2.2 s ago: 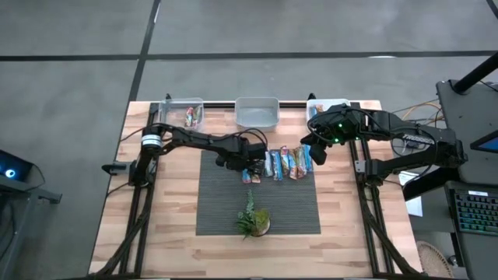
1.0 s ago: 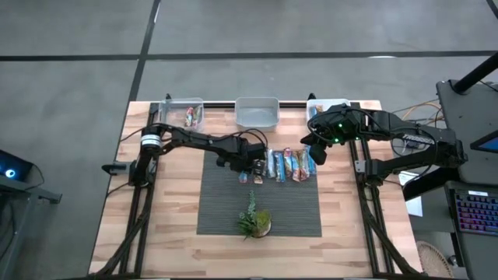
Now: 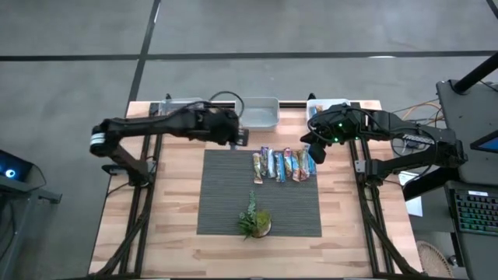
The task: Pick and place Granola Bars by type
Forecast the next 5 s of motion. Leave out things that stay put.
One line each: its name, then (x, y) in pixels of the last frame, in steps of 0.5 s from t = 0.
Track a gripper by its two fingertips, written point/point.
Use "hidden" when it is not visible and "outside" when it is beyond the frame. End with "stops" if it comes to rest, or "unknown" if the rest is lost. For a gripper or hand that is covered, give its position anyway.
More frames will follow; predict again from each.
blue granola bar: (233, 136) (214, 120) (194, 104) (183, 95) (182, 99) (182, 102) (182, 106) (181, 109) (180, 113) stops
robot's left gripper: (235, 138)/(238, 138) (210, 121)/(213, 121) (191, 103)/(194, 103) (177, 94)/(180, 94) (178, 97)/(181, 97) (181, 106)/(183, 106) (180, 112)/(182, 112) stops

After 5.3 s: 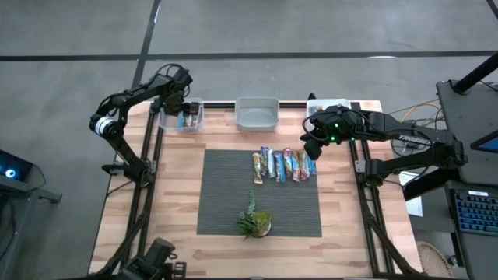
robot's left gripper: (178, 116)/(184, 117) (180, 114)/(180, 114) (193, 102)/(193, 102) (221, 109)/(221, 109) (244, 134)/(244, 134) (250, 145)/(250, 145) (251, 149)/(251, 149) (256, 152)/(256, 152) (253, 160)/(253, 160) (254, 163)/(254, 163) (256, 161)/(251, 166)

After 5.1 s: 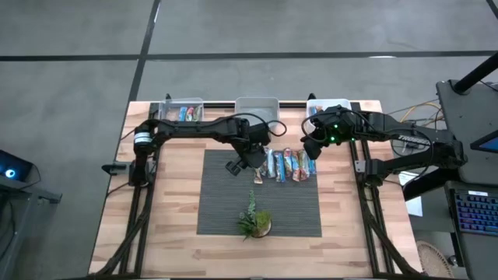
robot's left gripper: (256, 161)/(251, 166) (260, 161)/(254, 165) (255, 165)/(249, 169) (261, 164)/(255, 167) (259, 166)/(252, 169) (259, 160)/(253, 163) (268, 153)/(263, 158) (274, 136)/(269, 143) (277, 129)/(273, 136) (282, 124)/(278, 131) (282, 135)/(279, 141)
robot's right gripper: (301, 140)/(301, 140) (301, 140)/(301, 140) (301, 140)/(301, 140) (301, 140)/(301, 140) (301, 140)/(301, 140) (301, 140)/(301, 140) (302, 140)/(302, 140) (305, 133)/(305, 133) (310, 130)/(310, 130) stops

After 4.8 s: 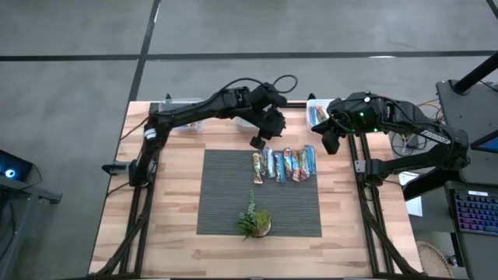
robot's left gripper: (284, 129)/(280, 135) (274, 147)/(270, 152) (263, 156)/(259, 160) (259, 162)/(255, 165) (261, 162)/(256, 164) (258, 165)/(253, 167) (260, 165)/(255, 167) stops

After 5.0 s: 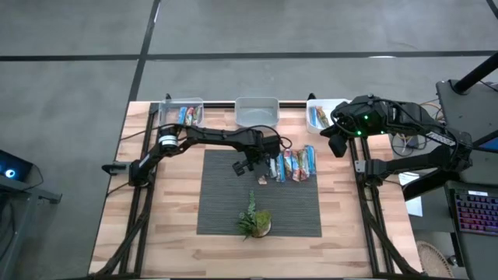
tan and blue granola bar: (261, 170) (262, 169) (269, 163) (285, 148) (297, 131) (306, 115) (303, 101) (300, 88) (295, 84) (289, 92) (288, 94)
robot's left gripper: (258, 168)/(257, 168) (259, 168)/(258, 168) (265, 160)/(264, 161) (279, 141)/(279, 142) (286, 125)/(285, 126) (304, 109)/(304, 111) (306, 83)/(306, 84) (298, 71)/(298, 72) (294, 86)/(293, 88) (287, 96)/(286, 97) (286, 98)/(285, 99)
robot's right gripper: (320, 134)/(320, 134) (320, 133)/(320, 133) (320, 133)/(320, 133) (322, 130)/(322, 130) (344, 110)/(344, 110) (354, 106)/(354, 106) (345, 94)/(345, 94) (323, 90)/(330, 76) (307, 100)/(310, 76) (297, 107)/(296, 82) (290, 108)/(288, 84)

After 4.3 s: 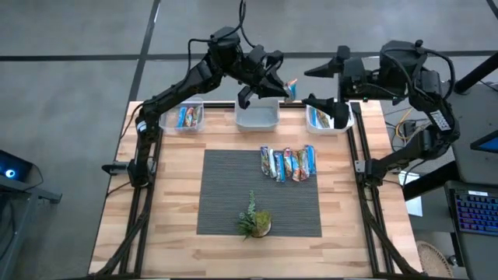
tan and blue granola bar: (290, 90) (288, 93) (287, 95) (284, 98) (284, 100) (283, 101) (282, 103) (283, 103) (284, 101) (288, 97) (292, 93)
robot's left gripper: (290, 93)/(289, 94) (286, 97)/(285, 99) (286, 98)/(285, 99) (284, 102)/(283, 103) (283, 103)/(282, 104) (282, 104)/(281, 105) (282, 104)/(280, 105) (282, 104)/(281, 105) (289, 98)/(282, 103) (282, 95)/(275, 100) (274, 88)/(267, 92)
robot's right gripper: (301, 101)/(303, 76) (292, 108)/(290, 83) (286, 108)/(284, 84) (284, 109)/(281, 85) (279, 115)/(274, 91) (279, 111)/(276, 95) (278, 106)/(277, 99) (278, 106)/(277, 100) (278, 105)/(277, 100) (280, 106)/(279, 101) (284, 99)/(283, 95)

